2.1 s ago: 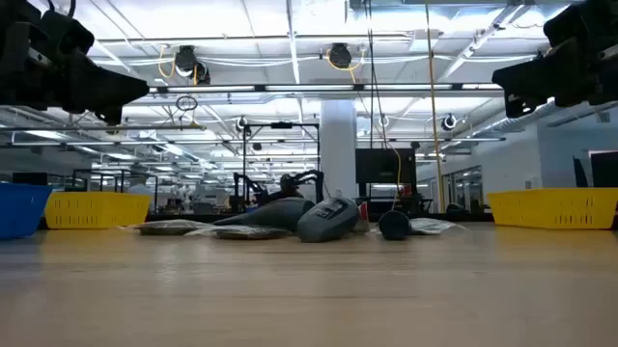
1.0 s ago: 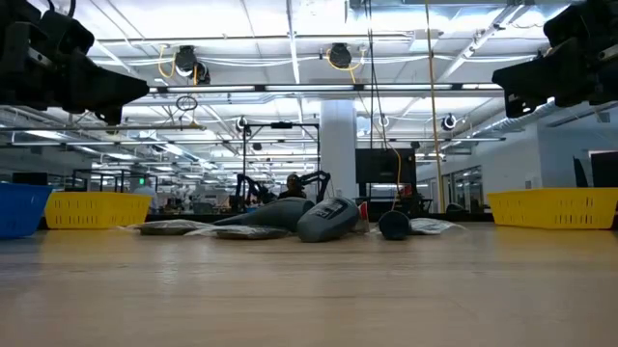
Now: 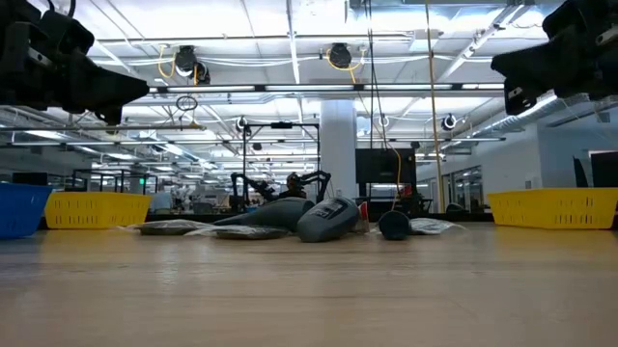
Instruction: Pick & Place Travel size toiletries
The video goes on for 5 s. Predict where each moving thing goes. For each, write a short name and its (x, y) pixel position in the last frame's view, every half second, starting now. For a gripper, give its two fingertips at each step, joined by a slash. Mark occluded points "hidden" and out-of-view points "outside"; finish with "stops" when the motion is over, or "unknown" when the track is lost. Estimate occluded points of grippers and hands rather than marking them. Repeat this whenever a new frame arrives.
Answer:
dark tube with red end: (384, 223) (384, 223) (384, 223) (384, 223) (384, 223) (382, 223) (390, 214) (401, 170) (472, 157) (543, 144) hidden
robot's left gripper: (150, 86)/(147, 84) (150, 86)/(147, 84) (150, 85)/(147, 83) (151, 88)/(148, 85) (157, 101)/(156, 99) (162, 116)/(161, 113) (168, 125)/(167, 123) (170, 126)/(169, 124) (172, 119)/(171, 117) (174, 107)/(172, 105) (173, 107)/(171, 105)
robot's right gripper: (496, 80)/(496, 80) (502, 118)/(500, 120) (459, 143)/(448, 157) (362, 156)/(386, 163) (391, 199)/(420, 198) (375, 211)/(405, 214) (394, 234)/(411, 232) (410, 174)/(420, 177) (515, 127)/(525, 125) (556, 144)/(567, 139) (556, 181)/(567, 175)

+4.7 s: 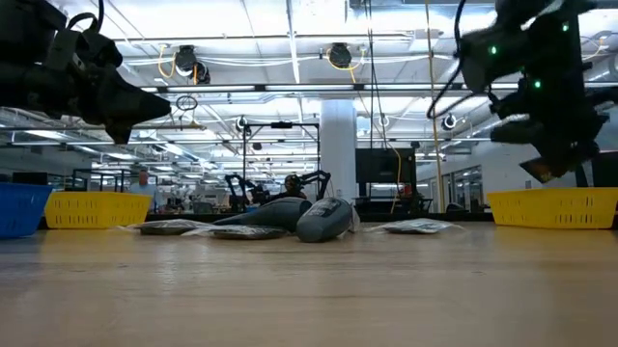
gray toiletry bottle: (276, 214) (276, 214) (276, 214) (276, 214) (276, 214) (276, 214) (275, 214) (249, 204) (185, 180) (122, 157) hidden
robot's left gripper: (173, 107)/(171, 104) (173, 108)/(171, 105) (173, 108)/(171, 105) (173, 96)/(171, 94) (203, 81)/(202, 79) (260, 116)/(260, 116) (295, 191)/(294, 202) (286, 220)/(289, 225) (206, 142)/(220, 140) (123, 168)/(141, 173) (98, 195)/(118, 205)
robot's right gripper: (569, 162)/(580, 155) (535, 191)/(545, 185) (532, 189)/(552, 178) (413, 136)/(426, 139) (372, 108)/(368, 119) (388, 150)/(384, 157) (406, 158)/(398, 165) (410, 162)/(402, 169) (418, 176)/(413, 180) stops

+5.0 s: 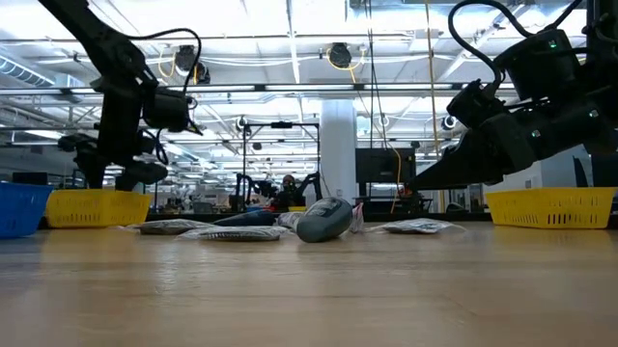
dark blue tube: (243, 221) (243, 221) (243, 221) (243, 221) (243, 221) (243, 221) (239, 221) (233, 220) stops
small whitish toiletry: (294, 221) (294, 221) (294, 221) (294, 221) (294, 221) (294, 221) (294, 221) (263, 174) (147, 137) (6, 133) hidden
robot's left gripper: (98, 195)/(118, 205) (136, 171)/(156, 175) (255, 139)/(267, 129) (288, 150)/(301, 145) (265, 188)/(289, 178) (286, 230)/(313, 216) (278, 239)/(302, 230) (277, 203)/(278, 203) (152, 108)/(154, 106) outside outside
robot's right gripper: (418, 177)/(414, 181) (418, 177)/(414, 181) (416, 172)/(412, 177) (428, 106)/(410, 121) (425, 130)/(414, 139) (427, 137)/(415, 145) stops

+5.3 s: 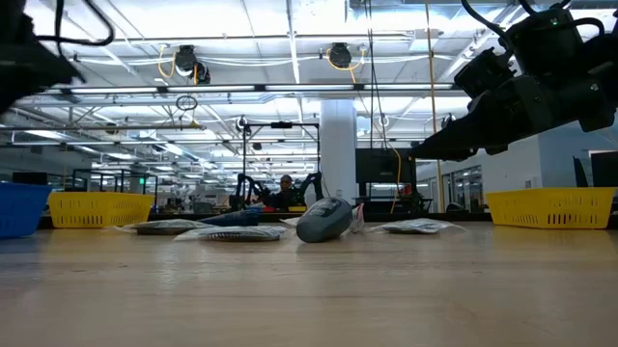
flat plastic-wrapped packet: (417, 227) (417, 227) (417, 227) (413, 227) (399, 223) (413, 197) (491, 123) hidden hidden hidden hidden
robot's left gripper: outside (224, 123)/(242, 106) (344, 165)/(354, 155) (382, 212)/(391, 210) (387, 210)/(395, 208) (341, 164)/(349, 164) (353, 191)/(363, 191) (357, 187)/(367, 187) (361, 180)/(371, 179) stops
robot's right gripper: (427, 138)/(416, 147) (428, 144)/(418, 152) (437, 184)/(440, 196) (427, 202)/(433, 221) (424, 214)/(425, 220) (429, 195)/(429, 195) (581, 60)/(581, 60) outside outside outside (482, 58)/(474, 87)

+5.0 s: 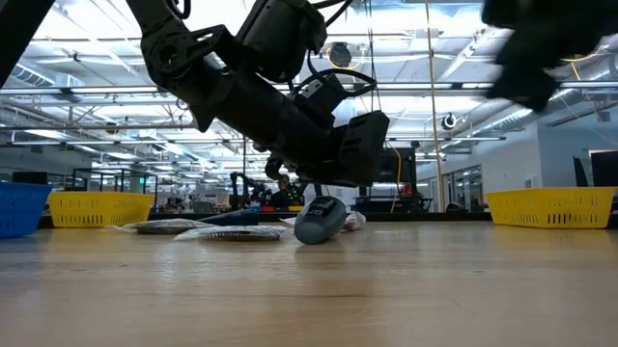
flat plastic-wrapped packet: (309, 224) (309, 224) (309, 224) (309, 224) (309, 224) (267, 160) (76, 110) hidden hidden hidden hidden
robot's left gripper: (361, 180)/(371, 178) (338, 178)/(348, 179) (295, 191)/(305, 192) (309, 220)/(334, 213) (313, 228)/(326, 226) (294, 176)/(295, 175) (61, 112)/(63, 112) outside outside (184, 125)/(206, 105) (290, 174)/(308, 164)
robot's right gripper: (482, 58)/(474, 87) (415, 138)/(422, 147) (421, 199)/(434, 194) (434, 227)/(445, 221) (437, 230)/(448, 223) (437, 230)/(447, 223) (436, 229)/(447, 224) (436, 228)/(447, 224) (436, 228)/(447, 224) (434, 230)/(444, 226) (407, 85)/(412, 93)

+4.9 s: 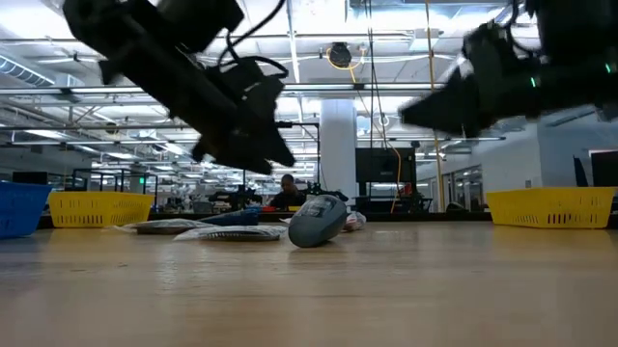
round dark item in plastic wrap: (323, 221) (323, 221) (323, 221) (323, 221) (330, 219) (360, 162) (370, 145) (380, 128) hidden hidden hidden
small clear bottle with white cap: (351, 222) (351, 222) (351, 222) (351, 222) (360, 222) (366, 222) stops
robot's left gripper: (279, 170)/(298, 161) (285, 175)/(302, 171) (276, 177)/(294, 173) (292, 217)/(308, 212) (312, 220)/(313, 219) (342, 148)/(342, 148) (356, 120)/(357, 120) (351, 105)/(356, 96) (305, 151)/(329, 148) (319, 190)/(342, 189) (319, 192)/(342, 192)
robot's right gripper: (403, 109)/(408, 117) (420, 126)/(422, 134) (402, 174)/(410, 179) (390, 173)/(399, 179) (390, 172)/(397, 179) (394, 160)/(399, 181) (386, 139)/(389, 156) (404, 127)/(403, 132) outside outside outside

